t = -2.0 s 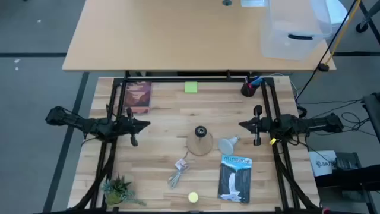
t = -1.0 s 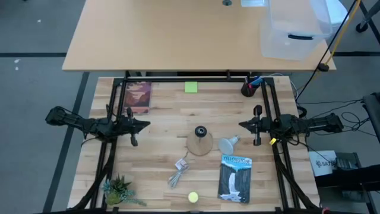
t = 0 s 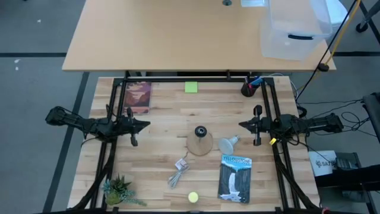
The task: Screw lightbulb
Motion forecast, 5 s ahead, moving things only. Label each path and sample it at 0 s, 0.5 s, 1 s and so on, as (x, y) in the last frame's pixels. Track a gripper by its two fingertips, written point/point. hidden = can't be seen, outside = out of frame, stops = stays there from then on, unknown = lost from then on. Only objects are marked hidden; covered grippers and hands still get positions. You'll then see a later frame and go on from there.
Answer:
lamp with round wooden base and black socket: (199, 141) (199, 141) (199, 141) (199, 141) (199, 141) (199, 141) (199, 141) (199, 141) (199, 127) stops
bundled grey power cord with tag: (179, 172) (179, 172) (179, 172) (179, 172) (179, 172) (179, 172) (179, 172) (179, 172) (181, 167) stops
robot's left gripper: (151, 124)/(151, 124) (150, 124)/(150, 124) (146, 116)/(146, 116) (171, 128)/(171, 130) (185, 131)/(185, 140) (191, 131)/(191, 139) (197, 134)/(197, 142) (205, 136)/(205, 144) (204, 127)/(204, 128) stops
robot's right gripper: (239, 124)/(239, 124) (239, 124)/(239, 124) (239, 124)/(239, 124) (243, 118)/(243, 118) (245, 114)/(245, 114) (231, 120)/(231, 119) (224, 129)/(224, 129) (228, 128)/(228, 128) (233, 132)/(233, 131) (239, 141)/(237, 131) (234, 147)/(231, 137)

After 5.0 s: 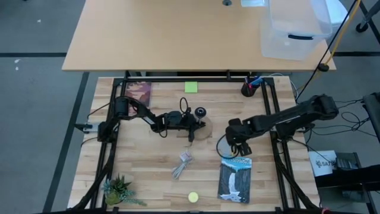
white light bulb: (228, 144) (227, 144) (223, 141) (217, 136) (211, 131) (206, 122) (203, 114) (201, 111) stops
robot's left gripper: (203, 125)/(203, 126) (203, 125)/(203, 126) (203, 125)/(203, 126) (203, 126)/(204, 127) (205, 127)/(206, 135) (197, 122)/(198, 131) (185, 119)/(187, 128) (177, 108)/(179, 119) (178, 102)/(180, 114) (186, 101)/(187, 113) (196, 98)/(196, 110)
robot's right gripper: (234, 147)/(231, 137) (231, 148)/(228, 140) (225, 147)/(223, 141) (215, 144)/(213, 138) (209, 136)/(208, 129) (202, 125)/(202, 118) (196, 120)/(195, 112) stops

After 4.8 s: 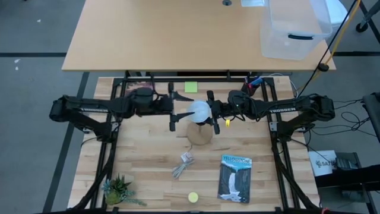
robot's left gripper: (194, 100)/(194, 112) (197, 100)/(197, 107) (197, 105)/(197, 105) (196, 107)/(196, 107) (197, 108)/(197, 108) (198, 109)/(198, 109) (199, 108)/(199, 108) (200, 106)/(200, 106) stops
robot's right gripper: (194, 119)/(193, 112) (194, 119)/(193, 112) (194, 119)/(193, 112) (194, 119)/(193, 112) (194, 120)/(193, 113) (195, 121)/(193, 111) (196, 122)/(194, 111) (199, 122)/(200, 111) (203, 124)/(203, 113) (213, 121)/(213, 110) (212, 107)/(212, 107)

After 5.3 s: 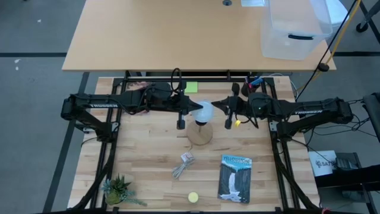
robot's right gripper: (212, 103)/(212, 103) (211, 105)/(211, 105) (211, 107)/(211, 107) (212, 116)/(212, 116) (217, 109)/(217, 109) (217, 103)/(217, 103) (215, 103)/(215, 103) (215, 103)/(215, 103) (215, 104)/(215, 104) (210, 109)/(210, 109) (210, 110)/(210, 110)

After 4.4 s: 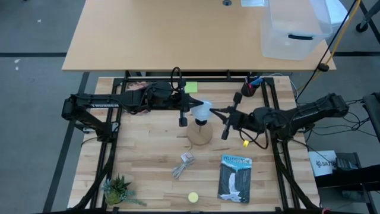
robot's left gripper: (202, 104)/(202, 104) (202, 103)/(202, 103) (200, 103)/(200, 105) (186, 109)/(186, 109) (187, 118)/(187, 118) (188, 114)/(188, 114) (189, 109)/(189, 109) (190, 108)/(190, 108) (190, 105)/(190, 105) (186, 114)/(186, 114) (188, 114)/(188, 114)

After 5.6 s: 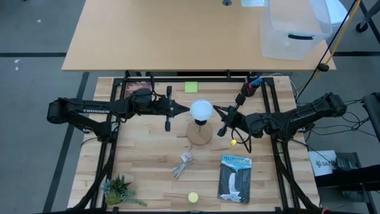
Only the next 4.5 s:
robot's left gripper: (189, 109)/(189, 109) (192, 108)/(192, 108) (191, 102)/(191, 102) (188, 114)/(188, 114) (189, 111)/(189, 111) (190, 106)/(190, 106) (188, 100)/(188, 100) (188, 110)/(188, 110) (189, 111)/(189, 111) (189, 102)/(189, 102)
robot's right gripper: (213, 106)/(213, 106) (213, 110)/(213, 110) (211, 116)/(211, 116) (213, 108)/(213, 108) (213, 104)/(213, 104) (213, 110)/(213, 110) (214, 115)/(214, 115) (213, 103)/(213, 103) (212, 103)/(212, 103) (211, 113)/(211, 113)

